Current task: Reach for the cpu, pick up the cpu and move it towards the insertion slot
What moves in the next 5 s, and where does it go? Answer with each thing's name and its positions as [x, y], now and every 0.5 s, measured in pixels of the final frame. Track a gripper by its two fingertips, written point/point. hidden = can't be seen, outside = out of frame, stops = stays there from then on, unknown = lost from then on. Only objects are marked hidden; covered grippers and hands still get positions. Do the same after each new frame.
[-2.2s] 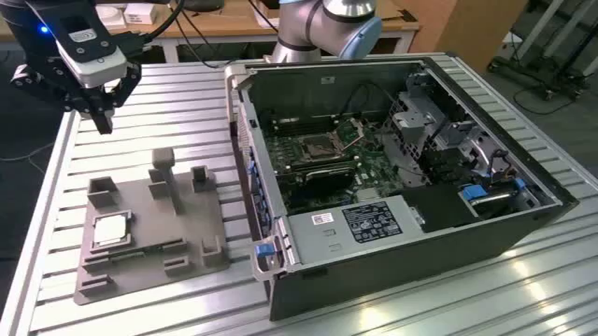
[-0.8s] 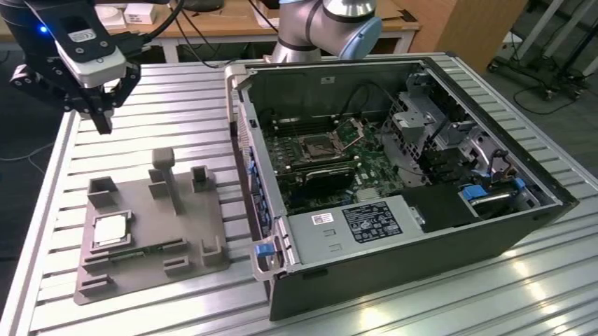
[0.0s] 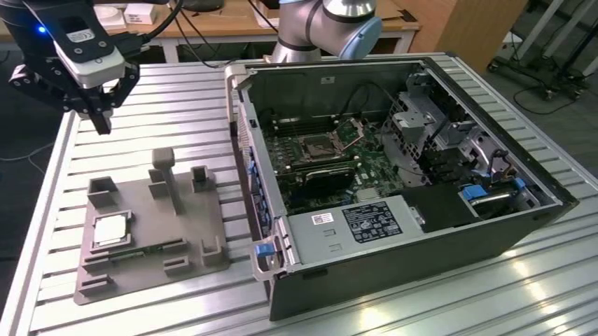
gripper: [138, 169]/[138, 169] [138, 170]/[137, 170] [138, 170]/[137, 170] [137, 170]/[137, 170] [136, 170]/[135, 170] [132, 172]/[131, 172] [125, 176]/[124, 176] [118, 177]/[117, 177] [113, 178]/[113, 178] [116, 178]/[108, 179] [124, 178]/[99, 182]

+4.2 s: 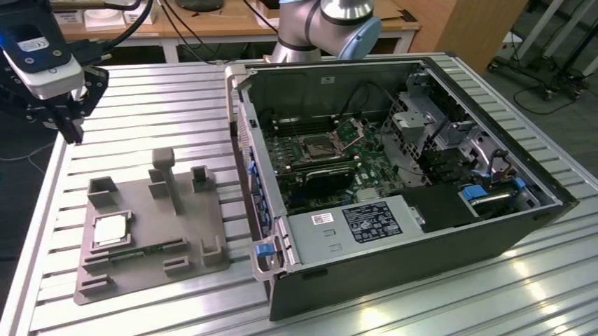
gripper: [112, 179]/[112, 179] [120, 178]/[104, 180] [127, 179]/[96, 184] [130, 183]/[87, 190] [132, 189]/[85, 198] [133, 193]/[86, 202] [134, 197]/[87, 206] [135, 203]/[89, 212] [136, 209]/[91, 219] [138, 214]/[93, 224] [139, 218]/[95, 227]

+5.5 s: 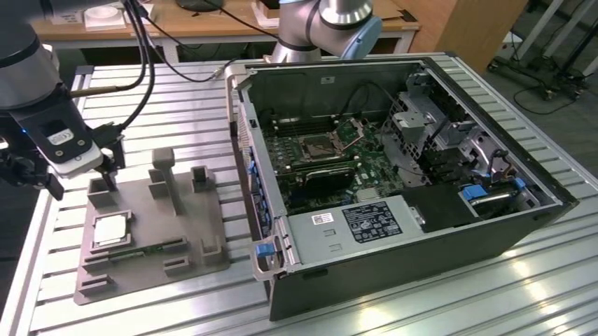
gripper: [140, 220]/[97, 230] [141, 221]/[97, 230] [141, 221]/[97, 231] [142, 227]/[98, 237] [143, 232]/[100, 242] [145, 234]/[103, 244] [147, 237]/[105, 247] [149, 240]/[107, 249] [151, 243]/[110, 252] [154, 246]/[114, 255] [155, 250]/[116, 258]

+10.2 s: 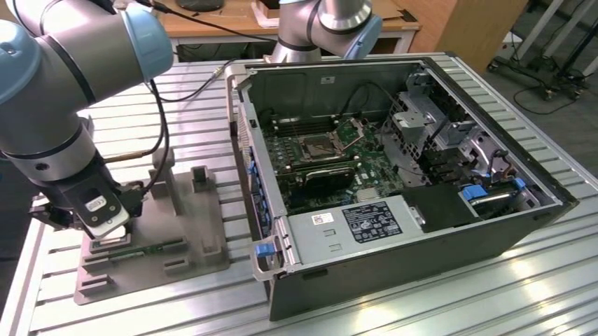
square silver CPU: [110, 228] [109, 227] [109, 226] [108, 225] [108, 225] [108, 224] [107, 223] [106, 221] [105, 219] stops

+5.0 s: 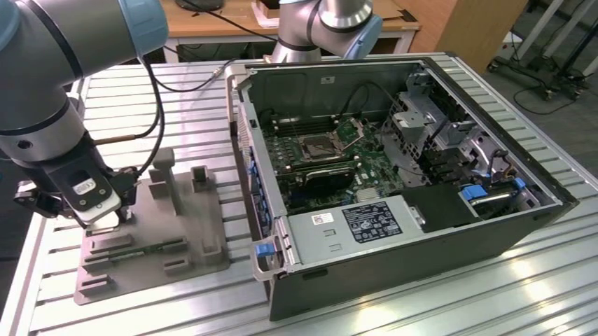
square silver CPU: [103, 216] [103, 216] [103, 216] [101, 214] [100, 212] [99, 210] [98, 209] [98, 209] [97, 208] [96, 207] [93, 203]
gripper: [148, 248]/[118, 254] [148, 248]/[118, 254] [148, 248]/[118, 254] [147, 246]/[117, 253] [147, 245]/[116, 251] [146, 243]/[115, 249] [145, 242]/[114, 248] [145, 242]/[114, 248] [145, 242]/[114, 248] [144, 240]/[113, 246] [143, 237]/[111, 244]

